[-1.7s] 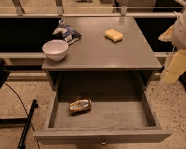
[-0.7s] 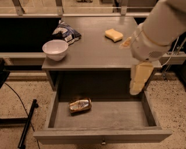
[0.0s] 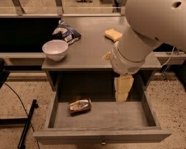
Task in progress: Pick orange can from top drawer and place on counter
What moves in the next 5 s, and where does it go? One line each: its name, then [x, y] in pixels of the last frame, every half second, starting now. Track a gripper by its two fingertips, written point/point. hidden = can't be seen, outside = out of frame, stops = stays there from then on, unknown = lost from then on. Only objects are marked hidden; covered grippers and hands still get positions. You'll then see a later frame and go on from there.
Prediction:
robot gripper: [103, 58]/[120, 102] [96, 63]/[114, 102] [91, 67]/[109, 103] [88, 72]/[105, 105] [85, 77]/[100, 107] [79, 80]/[92, 112] [76, 85]/[88, 116] [78, 91]/[88, 119] [80, 95]/[87, 118] [81, 98]/[86, 116] [82, 100]/[85, 115]

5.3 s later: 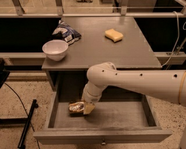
orange can: [80, 107] [81, 106] [87, 98] [95, 86] [106, 74] [117, 62] [119, 57] [116, 56] [115, 56] stops
robot gripper: [82, 100]/[85, 114] [83, 99]/[86, 113] [89, 90]/[92, 105] [99, 78]/[102, 94] [110, 66]/[112, 82] [120, 54]/[123, 71] [123, 48]/[125, 65] [120, 49]/[121, 64] [117, 48]/[119, 63] [116, 47]/[119, 65] [116, 44]/[120, 69]

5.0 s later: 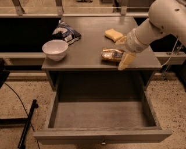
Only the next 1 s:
robot gripper: [116, 44]/[120, 69] [122, 36]/[126, 68] [128, 29]/[133, 67]

